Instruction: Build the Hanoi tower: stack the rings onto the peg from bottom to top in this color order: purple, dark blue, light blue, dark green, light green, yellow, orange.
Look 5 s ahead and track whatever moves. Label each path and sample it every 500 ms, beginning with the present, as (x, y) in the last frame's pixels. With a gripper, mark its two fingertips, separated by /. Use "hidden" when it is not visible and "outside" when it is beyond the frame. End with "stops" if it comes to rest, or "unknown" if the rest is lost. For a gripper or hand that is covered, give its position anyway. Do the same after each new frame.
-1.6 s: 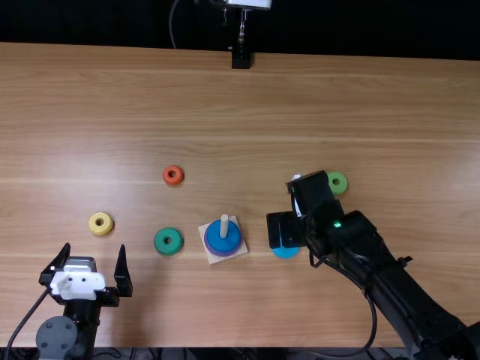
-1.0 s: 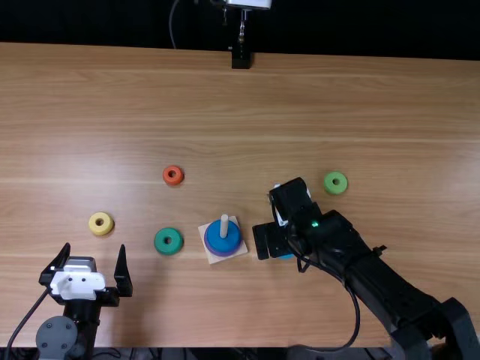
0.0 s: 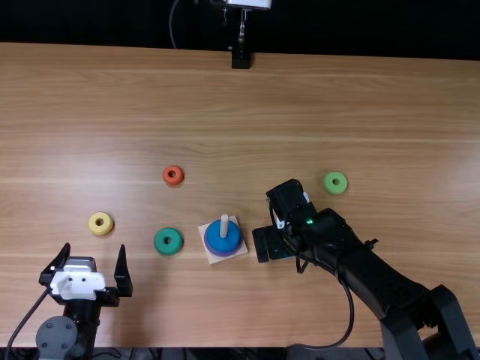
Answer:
light blue ring: (285, 245) hidden hidden hidden hidden (260, 206) (238, 206) (225, 208) (223, 207) (222, 207) (223, 211)
robot's right gripper: (258, 244)/(299, 235) (264, 252)/(302, 243) (270, 251)/(297, 245) (268, 246)/(295, 240) (265, 233)/(293, 224) (247, 222)/(276, 206) (233, 214)/(263, 196) (215, 228)/(243, 207) (213, 227)/(241, 206) (212, 228)/(239, 207) (213, 231)/(240, 210)

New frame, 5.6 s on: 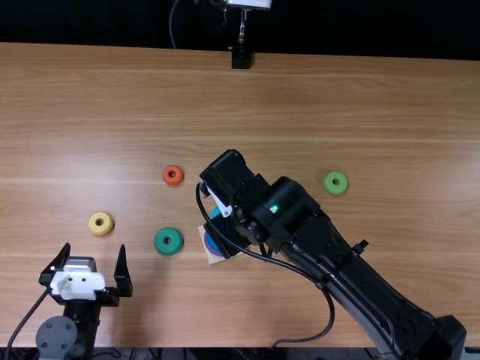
light blue ring: (225, 216) (221, 206) (221, 206) (220, 208) (223, 218) hidden hidden (224, 235) stops
robot's right gripper: (215, 236)/(242, 216) (209, 227)/(237, 206) (210, 227)/(237, 207) (210, 228)/(237, 208) (215, 236)/(241, 216) (209, 235)/(241, 211) (195, 175)/(239, 156) (302, 128)/(354, 123) (363, 219)/(417, 219) (354, 243)/(406, 243) (354, 244)/(406, 244)

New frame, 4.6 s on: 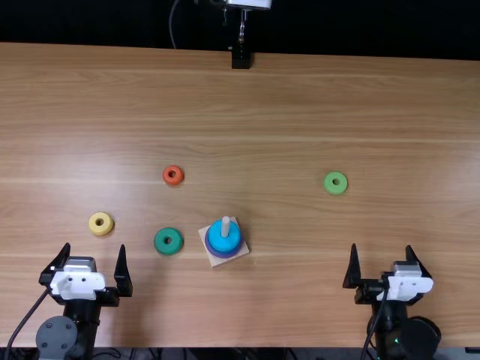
robot's left gripper: (71, 244)/(123, 245) (71, 244)/(123, 245) (71, 244)/(123, 245) (71, 244)/(123, 245) (61, 235)/(116, 237) (46, 202)/(107, 204) (52, 180)/(112, 183) (117, 188)/(166, 200) (144, 210)/(188, 226) (139, 238)/(182, 250) (140, 239)/(183, 250)

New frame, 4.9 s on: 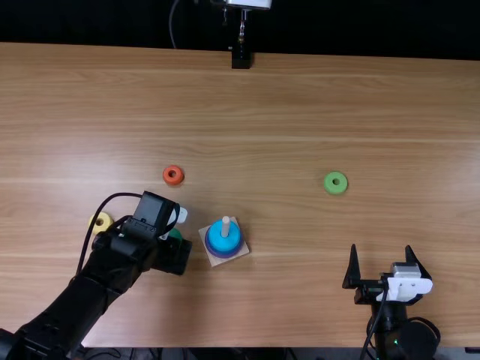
robot's left gripper: (139, 242)/(182, 253) (142, 234)/(185, 245) (143, 237)/(185, 248) (143, 237)/(185, 248) (147, 230)/(189, 241) (147, 231)/(189, 242) (147, 233)/(188, 244) (147, 235)/(182, 243) (149, 235)/(176, 241) (147, 216)/(177, 223) (174, 199)/(205, 210)

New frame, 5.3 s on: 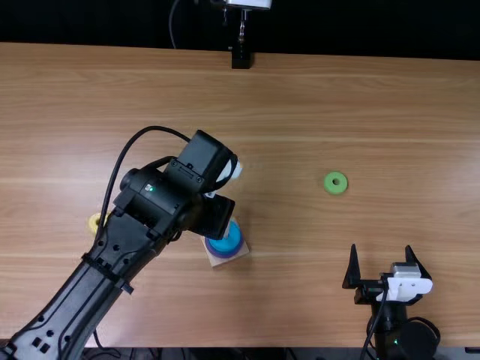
robot's left gripper: (191, 206)/(222, 218) (204, 206)/(235, 218) (212, 208)/(243, 219) (212, 209)/(243, 220) (214, 217)/(249, 229) (210, 218)/(253, 233) (179, 168)/(229, 176) (93, 159)/(146, 156) (62, 229)/(113, 221) (71, 242)/(118, 237) (76, 241)/(125, 241)

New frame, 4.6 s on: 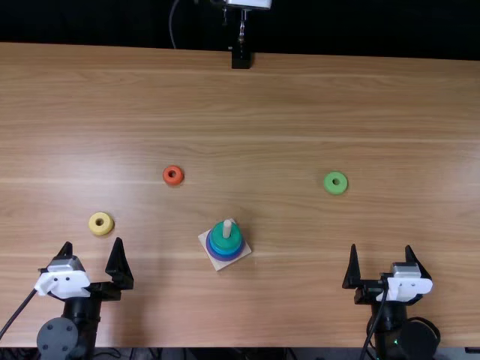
robot's right gripper: (354, 244)/(406, 244) (354, 244)/(406, 244) (354, 244)/(406, 244) (354, 244)/(406, 244) (354, 244)/(406, 244) (378, 235)/(439, 237) (398, 183)/(465, 183) (337, 174)/(387, 167) (327, 170)/(373, 164) (321, 169)/(364, 163) (316, 166)/(357, 167)

